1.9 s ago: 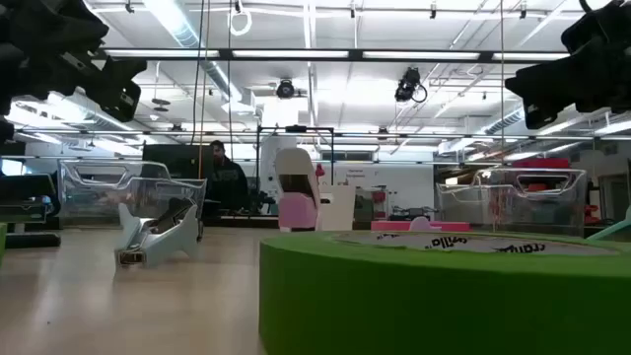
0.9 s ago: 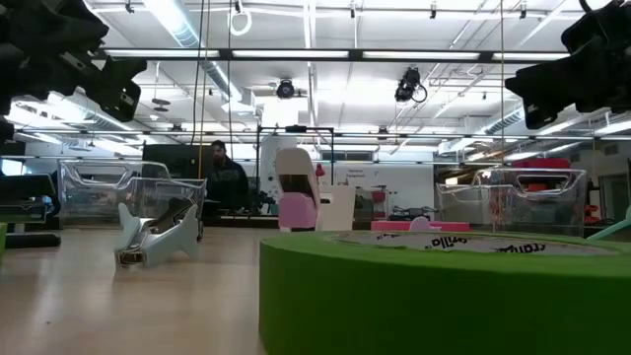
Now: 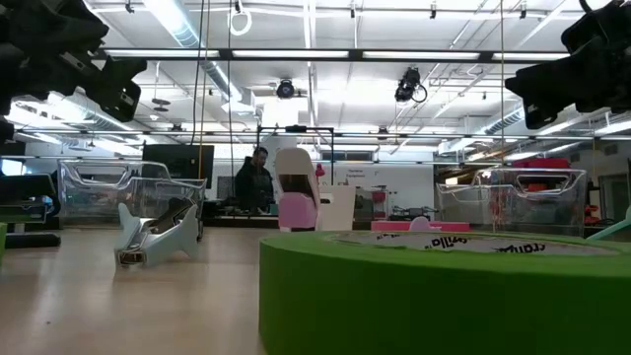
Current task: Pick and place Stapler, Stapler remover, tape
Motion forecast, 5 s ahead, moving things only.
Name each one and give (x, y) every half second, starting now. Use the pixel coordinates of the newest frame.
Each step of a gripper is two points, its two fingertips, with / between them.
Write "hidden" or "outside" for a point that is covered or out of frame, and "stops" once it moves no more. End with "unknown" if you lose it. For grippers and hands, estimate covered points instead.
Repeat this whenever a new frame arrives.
pink tape roll: (420, 230) (420, 230) (420, 230) (420, 230) (420, 230) (420, 230) (425, 230) (424, 230) (424, 230) (408, 208) (382, 172)
robot's left gripper: (142, 65)/(107, 33) (150, 64)/(119, 34) (166, 72)/(147, 48) (171, 75)/(157, 52) (176, 86)/(166, 65) (176, 90)/(166, 70) stops
robot's right gripper: (517, 77)/(507, 84) (513, 64)/(503, 71) (517, 29)/(507, 40) outside (425, 100)/(424, 104) (413, 190)/(410, 186) (402, 225)/(399, 219) (395, 218)/(392, 215) (414, 223)/(410, 221) (426, 228)/(421, 226) (427, 251)/(424, 247)

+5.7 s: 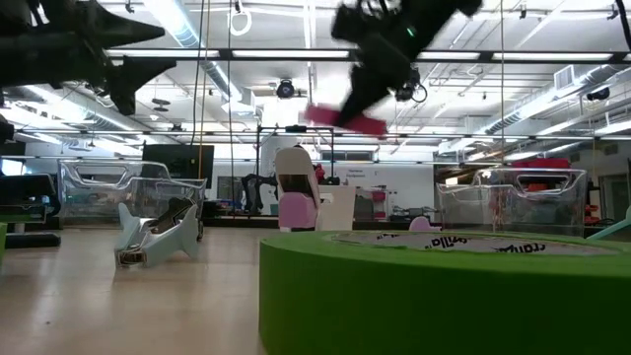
pink tape roll: (345, 121) (292, 53) (269, 54) (271, 51) (279, 57) (262, 83) (185, 108) (149, 127) (150, 146) (151, 163) (153, 179)
robot's left gripper: (175, 61)/(165, 33) (182, 58)/(175, 28) (211, 57)/(210, 28) (246, 45)/(248, 17) (265, 54)/(267, 40) (247, 82)/(251, 74) (168, 106)/(174, 101) (133, 126)/(142, 122) (140, 140)/(149, 136) (142, 157)/(150, 152) (142, 171)/(151, 165)
robot's right gripper: (329, 118)/(330, 118) (271, 57)/(273, 57) (247, 50)/(250, 50) (256, 59)/(259, 58) (259, 64)/(263, 63) (276, 78)/(287, 69) (308, 113)/(321, 103) (300, 108)/(311, 103) (311, 117)/(320, 111) (307, 114)/(317, 108) (307, 114)/(317, 108)

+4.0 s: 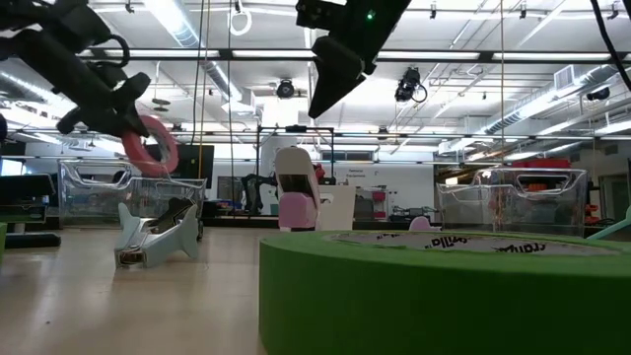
pink tape roll: (150, 146) (151, 163) (153, 179) (150, 187) (146, 192) (149, 204) (158, 218) stops
robot's left gripper: (140, 140)/(149, 136) (142, 157)/(150, 152) (142, 171)/(151, 165) (127, 182)/(150, 172) (127, 180)/(148, 171) (135, 140)/(154, 131) (146, 117)/(152, 95) (129, 110)/(127, 87) (30, 158)/(23, 136) outside outside

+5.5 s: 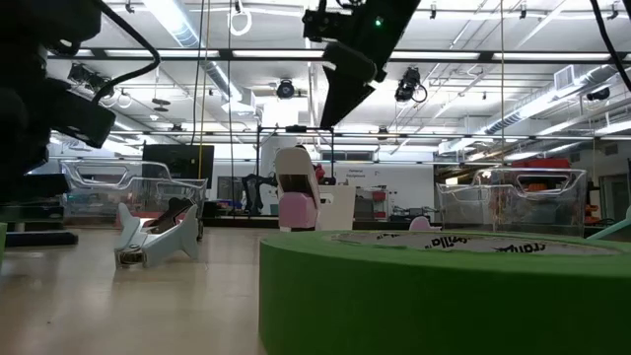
black stapler: (26, 211) (141, 85) (185, 53) (193, 50) (196, 50) (201, 51) (207, 53) (273, 64) (392, 84) (478, 120) (500, 149)
robot's left gripper: outside (161, 89)/(158, 82) (202, 65)/(201, 59) (208, 62)/(206, 56) (208, 62)/(206, 56) (209, 61)/(208, 55) (209, 62)/(208, 56) (208, 66)/(206, 55) (191, 67)/(189, 59) (194, 64)/(193, 57) (198, 62)/(198, 55)
robot's right gripper: (324, 131)/(332, 126) (314, 142)/(321, 139) (247, 75)/(256, 83) (245, 65)/(249, 77) (232, 41)/(236, 54) (226, 31)/(231, 41) (230, 39)/(230, 41) (287, 48)/(288, 49) (399, 75)/(401, 75) (490, 114)/(493, 115) (523, 147)/(527, 147)

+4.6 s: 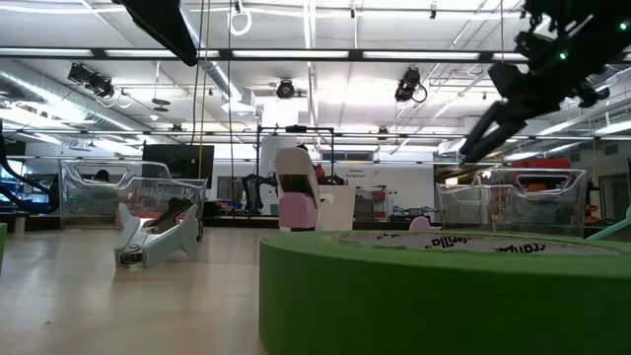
black stapler: (494, 128) (502, 154) (510, 181) (524, 203) (537, 212) stops
pink and white stapler: (298, 195) (298, 195) (298, 195) (298, 195) (298, 195) (298, 195) (298, 195) (298, 195) (298, 195) (309, 159) (328, 99)
robot's left gripper: (195, 64)/(195, 56) (199, 61)/(200, 54) (200, 61)/(201, 54) (200, 61)/(201, 54) (200, 61)/(201, 54) (223, 88)/(223, 86) (279, 143)/(250, 160) (300, 136)/(255, 159) (315, 154)/(270, 178) (327, 209)/(281, 230) (332, 207)/(311, 220)
robot's right gripper: (500, 122)/(503, 122) (528, 153)/(532, 153) (529, 167)/(535, 167) (510, 163)/(533, 161) (455, 132)/(468, 137) (437, 103)/(441, 111) (437, 94)/(439, 101) stops

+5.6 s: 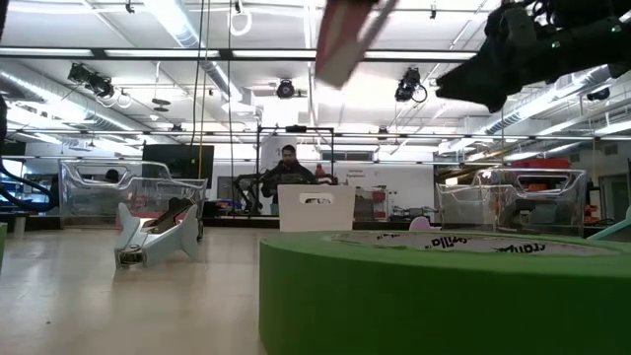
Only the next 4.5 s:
pink and white stapler: (350, 28) (354, 15) (367, 23) (375, 28) (375, 29) (403, 38) (458, 74) (499, 116) (497, 151) (494, 162)
robot's left gripper: outside outside (392, 3)/outside (396, 4)/outside (395, 8)/outside (368, 38)/(377, 16) (314, 54)/(321, 37) (310, 57)/(314, 39) stops
robot's right gripper: (435, 80)/(435, 91) (425, 27)/(422, 43) (387, 27)/(383, 48) (379, 15)/(377, 38) (379, 22)/(378, 34) (402, 36)/(402, 46) (458, 84)/(464, 89) (499, 118)/(509, 123) (490, 149)/(498, 156) (491, 156)/(501, 163)

